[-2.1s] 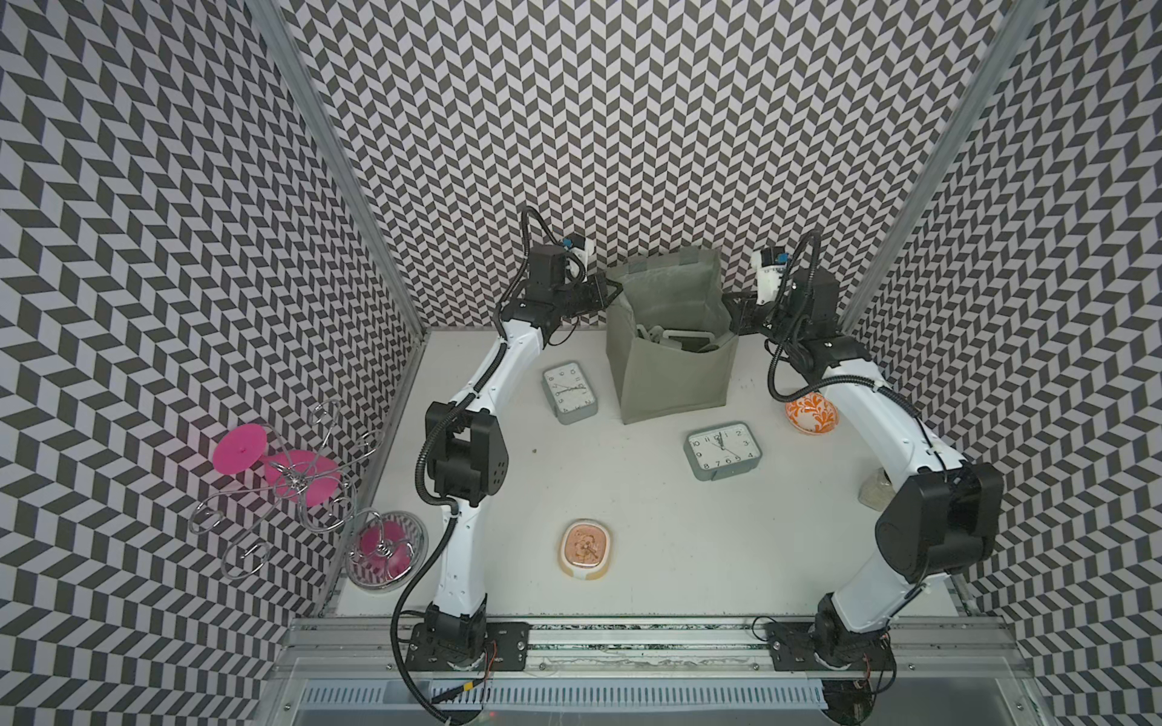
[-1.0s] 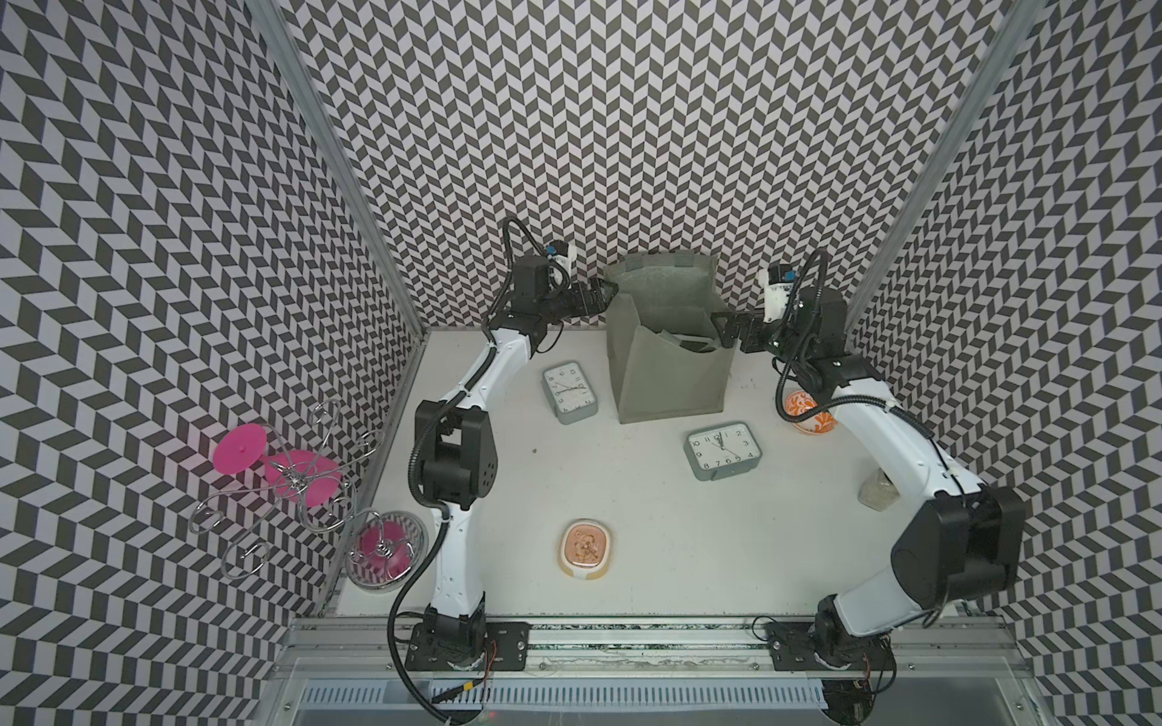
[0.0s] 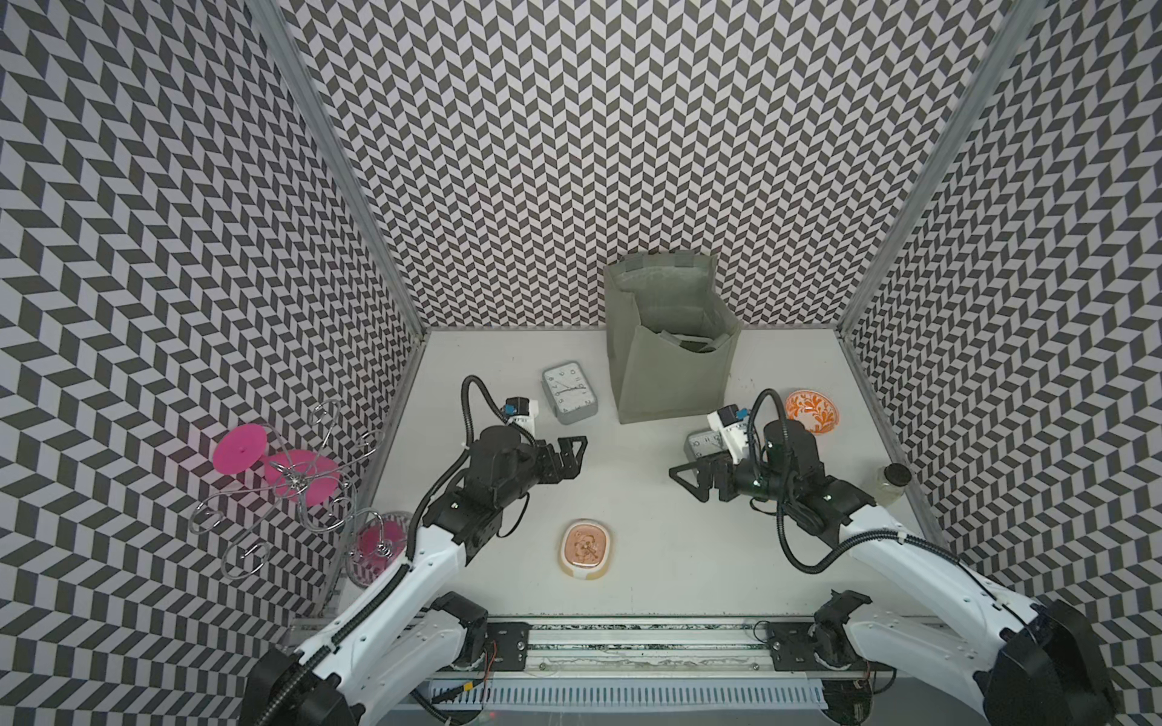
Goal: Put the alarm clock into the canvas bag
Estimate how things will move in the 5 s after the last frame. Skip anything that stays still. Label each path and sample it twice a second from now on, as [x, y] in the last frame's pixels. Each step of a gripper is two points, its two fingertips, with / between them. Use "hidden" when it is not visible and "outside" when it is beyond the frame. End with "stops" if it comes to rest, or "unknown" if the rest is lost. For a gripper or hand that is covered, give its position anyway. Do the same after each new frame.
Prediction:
small orange and white alarm clock: [585, 548] [585, 548] [585, 548] [585, 548] [600, 551] [622, 556] [630, 556] [630, 555] [630, 554] [629, 552] [627, 528]
robot's left gripper: [547, 442]/[585, 439] [548, 509]/[580, 500] [551, 524]/[580, 515] [563, 542]/[590, 532] [575, 549]/[607, 539] [597, 560]/[625, 550] [605, 567]/[632, 557] [615, 569]/[642, 560] [621, 567]/[643, 560] [625, 566]/[642, 560] [626, 554]/[638, 551]
robot's right gripper: [669, 472]/[695, 463] [653, 524]/[673, 518] [651, 537]/[667, 534] [649, 543]/[666, 543] [649, 544]/[666, 547] [657, 547]/[670, 553] [658, 553]/[667, 559] [655, 556]/[661, 561] [650, 556]/[654, 560] [649, 554]/[653, 558] [654, 538]/[658, 542]

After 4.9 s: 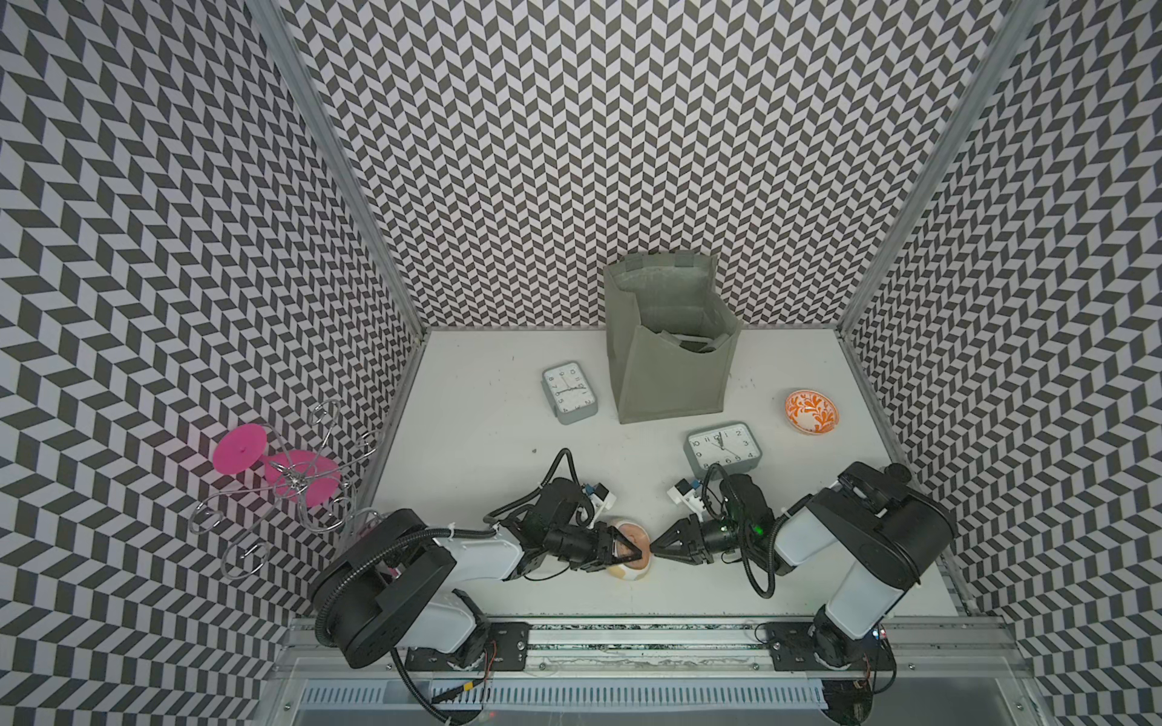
small orange and white alarm clock: [628, 550] [625, 441] [649, 298] [671, 253] [668, 263] [678, 284] [672, 294] [681, 320] [697, 352] stops
robot's left gripper: [628, 561]/[639, 557] [629, 450]/[642, 451] [648, 283]/[667, 287] [669, 273]/[685, 283] [665, 268]/[677, 281] [677, 288]/[687, 302] [672, 300]/[683, 303] [683, 329]/[702, 330] [661, 311]/[686, 312] [590, 311]/[625, 310] [548, 386]/[583, 377]
robot's right gripper: [651, 549]/[655, 553] [687, 438]/[692, 439] [733, 318]/[765, 316] [709, 290]/[742, 288] [718, 297]/[726, 296] [727, 303]/[729, 303] [727, 309]/[729, 309] [722, 311]/[725, 311] [731, 311]/[733, 311] [728, 310]/[757, 307] [737, 374]/[779, 374]

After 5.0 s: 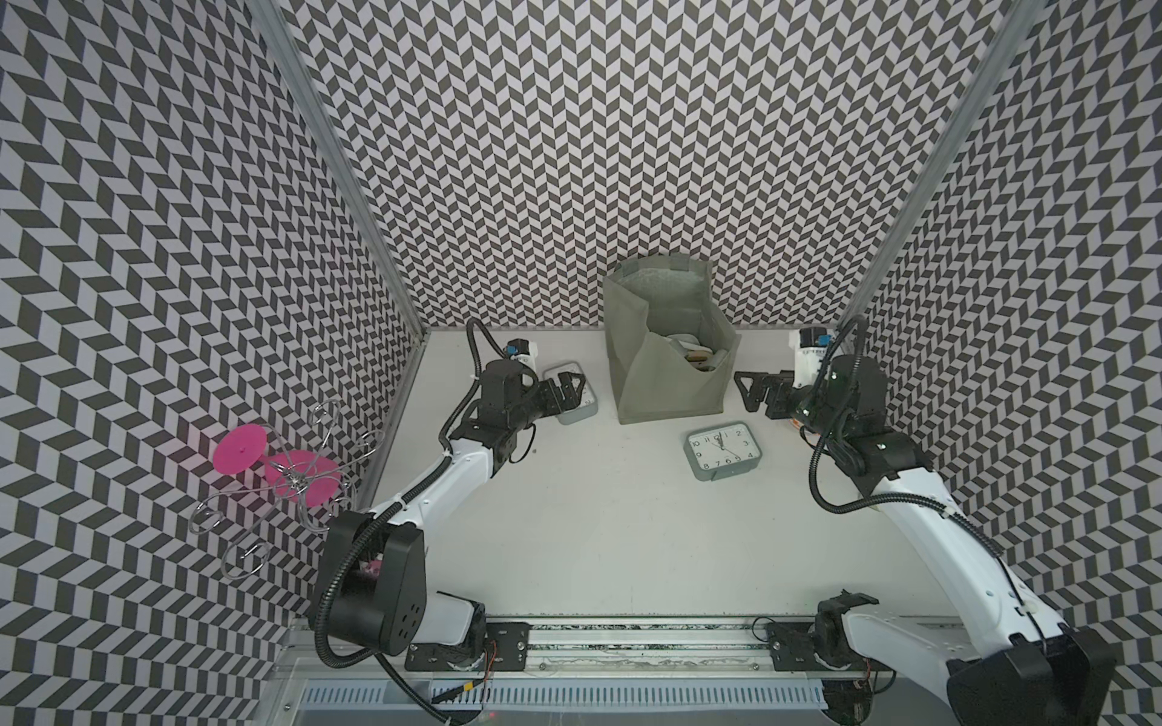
grey-green rectangular alarm clock: [721, 450] [721, 450] [719, 452] [661, 470] [646, 474] [644, 475] [642, 476] stops
robot's left gripper: [548, 386]/[583, 377] [569, 412]/[599, 405] [578, 446]/[607, 442] [575, 459]/[605, 455] [578, 480]/[603, 475] [601, 464]/[616, 463] [605, 462]/[616, 462] [607, 464]/[614, 464] [606, 461]/[609, 461] [602, 459]/[606, 458] [593, 452]/[614, 451]
robot's right gripper: [737, 374]/[779, 374] [725, 425]/[765, 431] [716, 430]/[752, 436] [669, 480]/[695, 477] [662, 475]/[682, 473] [672, 478]/[681, 480] [671, 476]/[678, 479] [670, 478]/[678, 482] [668, 478]/[681, 485] [667, 477]/[681, 485] [656, 459]/[673, 453]

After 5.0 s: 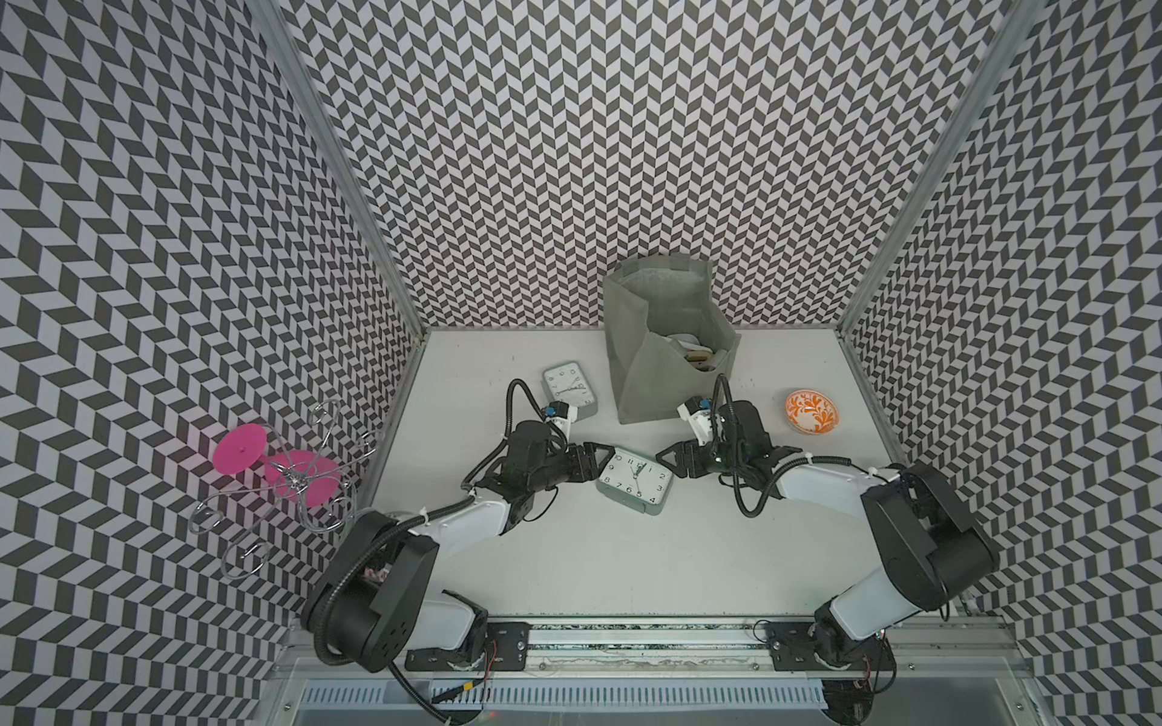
robot's left gripper: [593, 452]/[614, 451] [579, 507]/[602, 499] [586, 508]/[599, 503] [594, 505]/[600, 502] [597, 505]/[602, 504] [602, 497]/[607, 495] [600, 500]/[608, 497] [606, 499]/[612, 497] [611, 497]/[617, 495] [624, 478]/[629, 476] [629, 468]/[635, 467]
robot's right gripper: [656, 459]/[673, 453] [644, 489]/[658, 481] [642, 505]/[650, 501] [635, 489]/[643, 486] [632, 483]/[637, 482] [636, 477]/[643, 476] [644, 473]/[653, 471] [642, 477]/[647, 476] [642, 471]/[646, 470] [644, 469]/[648, 469] [643, 486]/[646, 486]

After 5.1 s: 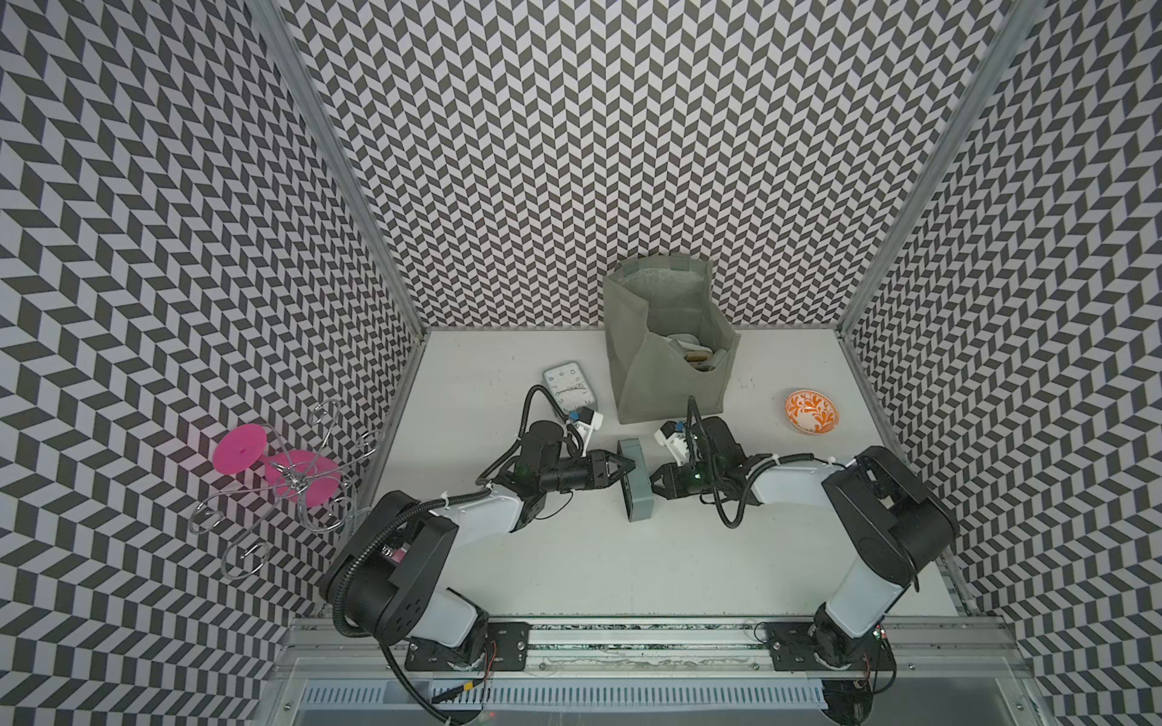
grey-green rectangular alarm clock: [635, 479] [635, 479] [635, 479] [634, 478] [632, 477] [631, 477] [631, 460] [634, 378] [650, 287] [677, 282] [687, 290]
robot's left gripper: [629, 467]/[635, 466] [621, 450]/[642, 450] [613, 472]/[642, 473] [618, 469]/[647, 470] [623, 462]/[652, 465] [626, 460]/[654, 465] [630, 455]/[648, 460] [623, 358]/[643, 365] [638, 267]/[657, 275] [669, 263]/[684, 275] [677, 279]/[691, 289]
robot's right gripper: [643, 487]/[646, 486] [676, 474]/[680, 474] [663, 503]/[665, 502] [642, 517]/[644, 516] [661, 493]/[662, 493] [690, 480]/[692, 480] [697, 476]/[699, 476] [714, 427]/[720, 426] [728, 316]/[767, 315] [701, 302]/[738, 301] [724, 308]/[730, 308]

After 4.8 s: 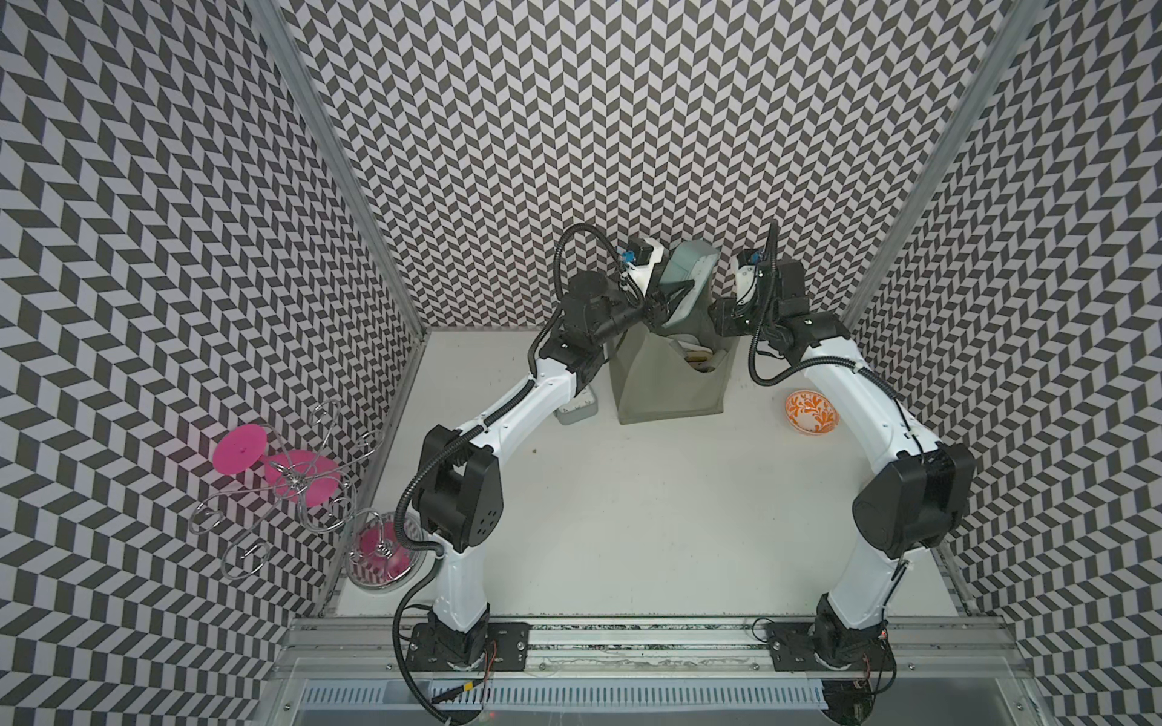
grey-green rectangular alarm clock: [686, 285] [688, 297] [690, 317] [683, 327] stops
grey-green rectangular alarm clock: [570, 392] [570, 392] [570, 392] [570, 392] [570, 392] [570, 392] [570, 392] [570, 392] [576, 399] [605, 446] [626, 477]
robot's left gripper: [676, 268]/[690, 280] [677, 281]/[691, 287] [681, 306]/[693, 306] [663, 300]/[690, 298] [603, 290]/[637, 290] [536, 342]/[575, 334] [538, 346]/[569, 342] [549, 357]/[572, 358] [564, 374]/[582, 376] [590, 419]/[607, 423] [600, 434]/[619, 438]
robot's right gripper: [712, 309]/[733, 307] [724, 311]/[726, 311] [723, 313]/[725, 313] [731, 315]/[733, 315] [724, 311]/[749, 311] [719, 334]/[761, 325] [705, 375]/[744, 368] [694, 420]/[727, 412] [686, 428]/[716, 421] [686, 450]/[713, 446] [681, 468]/[705, 465]

